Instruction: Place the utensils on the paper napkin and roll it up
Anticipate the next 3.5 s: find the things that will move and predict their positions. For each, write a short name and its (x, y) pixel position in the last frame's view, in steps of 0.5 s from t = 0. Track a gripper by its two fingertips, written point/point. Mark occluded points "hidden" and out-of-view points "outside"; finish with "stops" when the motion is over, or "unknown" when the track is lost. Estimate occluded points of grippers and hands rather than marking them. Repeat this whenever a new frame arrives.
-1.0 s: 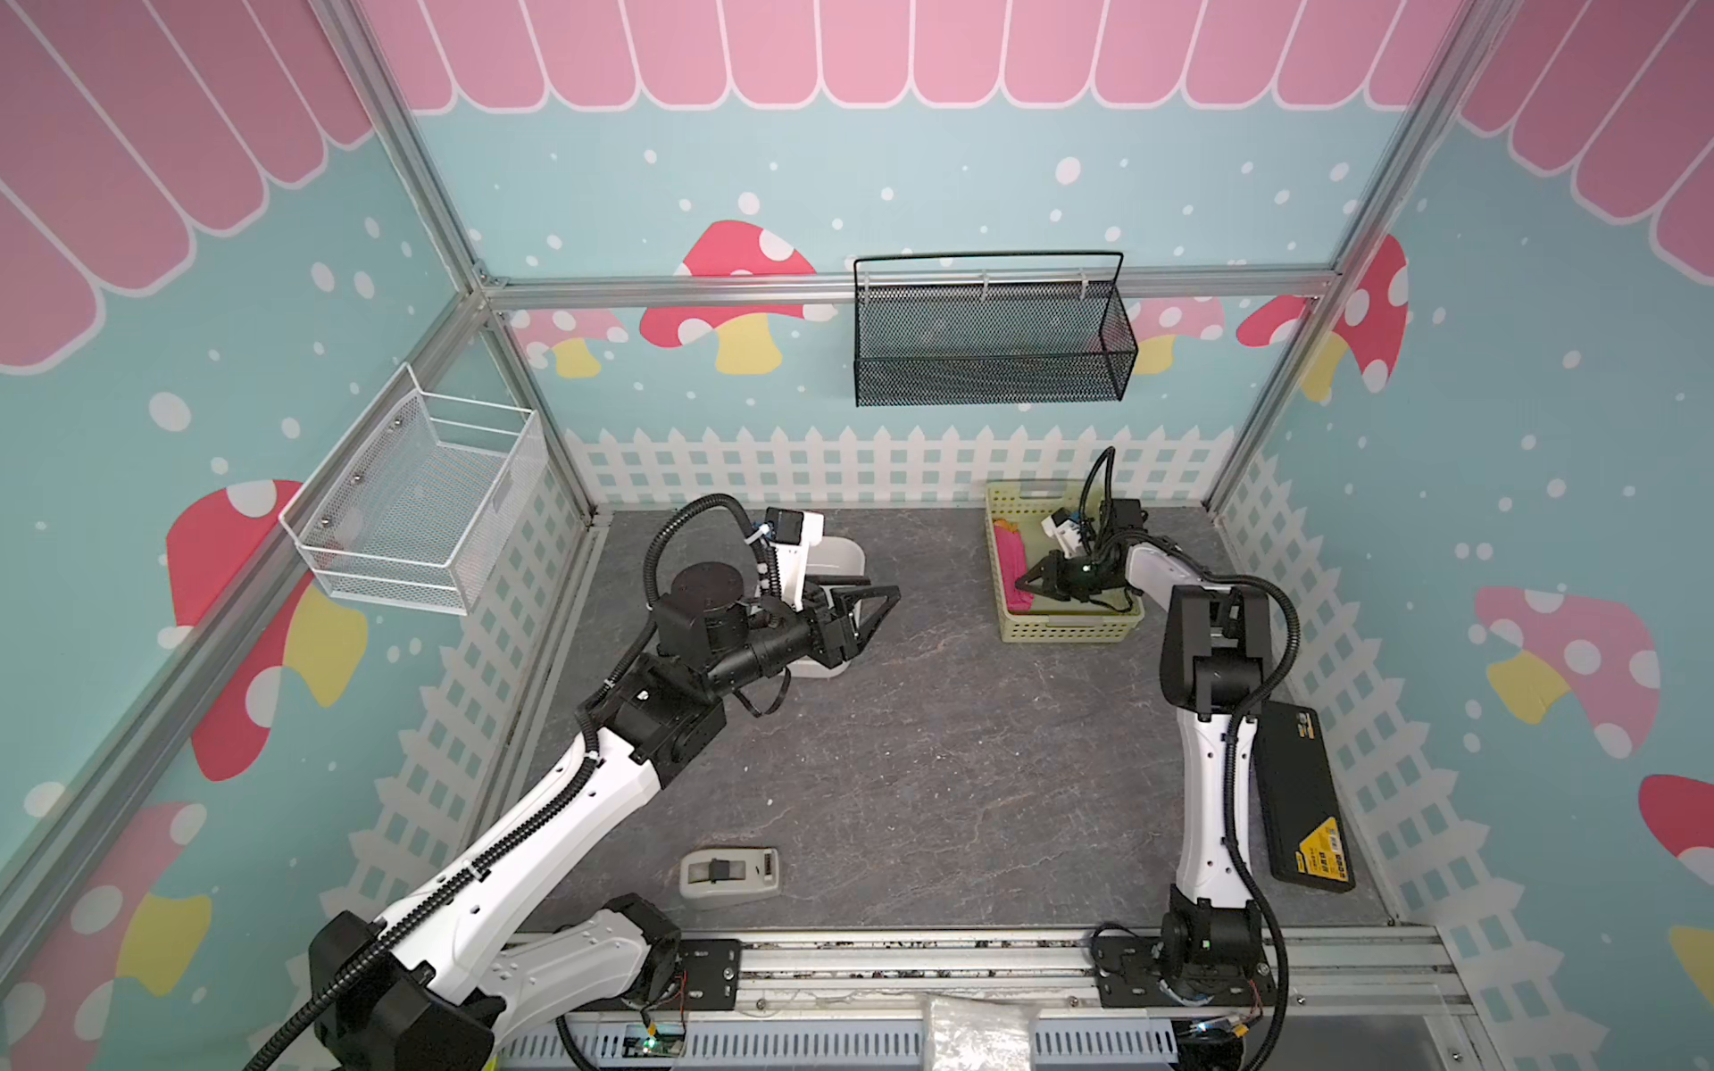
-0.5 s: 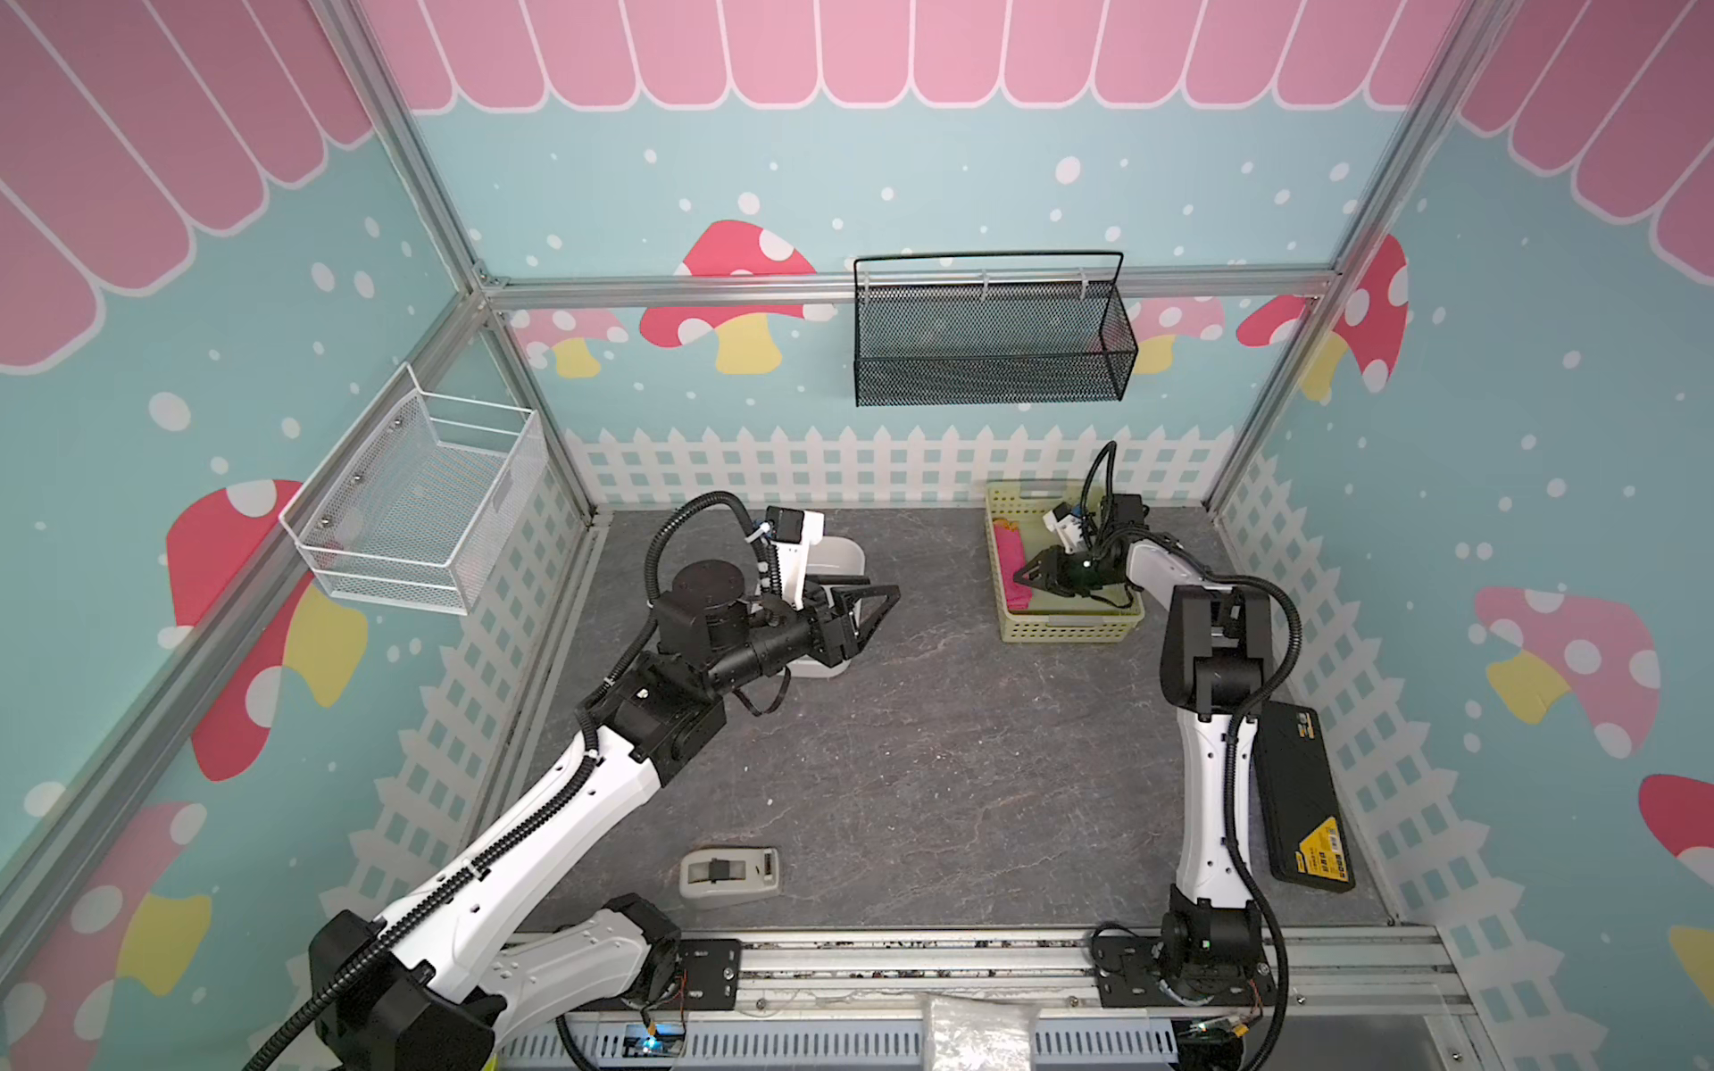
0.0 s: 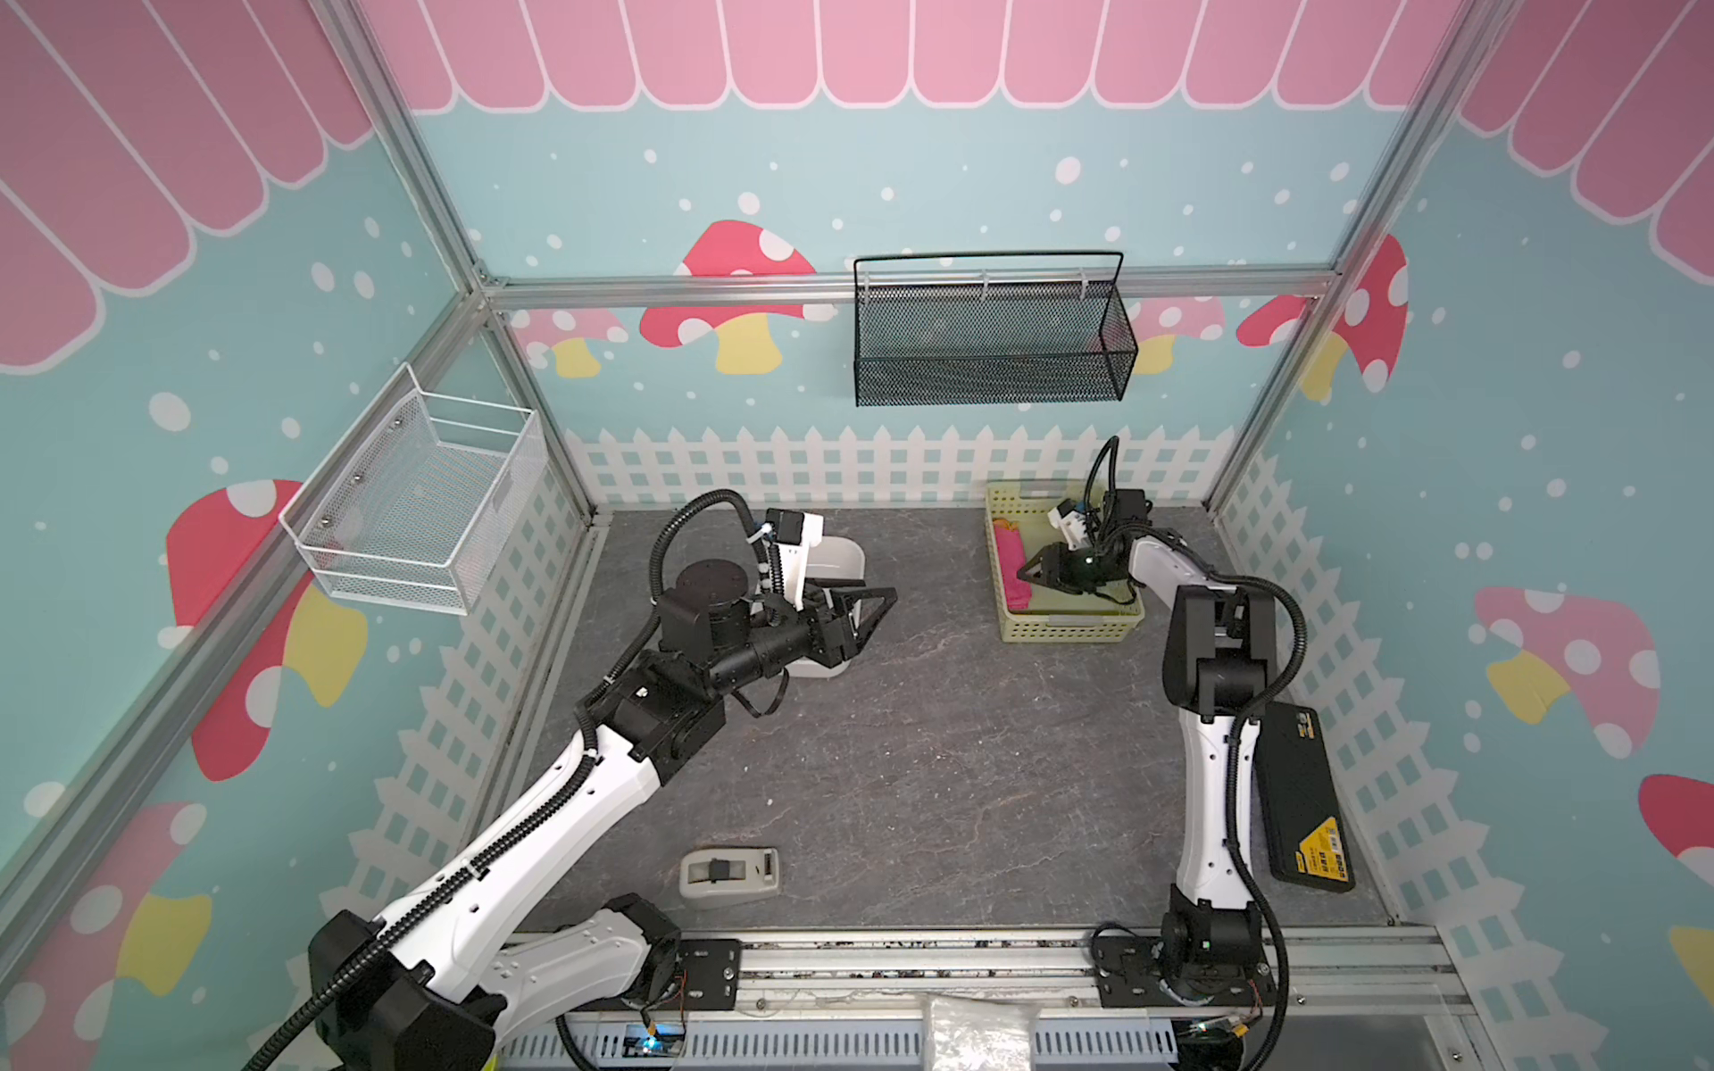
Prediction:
robot's left gripper: (866, 586)/(894, 594) (822, 576)/(876, 582) (741, 591)/(810, 591) (677, 636)/(745, 634) (650, 646)/(715, 637) stops
robot's right gripper: (1021, 574)/(1035, 579) (1024, 564)/(1058, 573) (1061, 570)/(1111, 571) (1096, 649)/(1160, 645) (1115, 648)/(1184, 650) stops

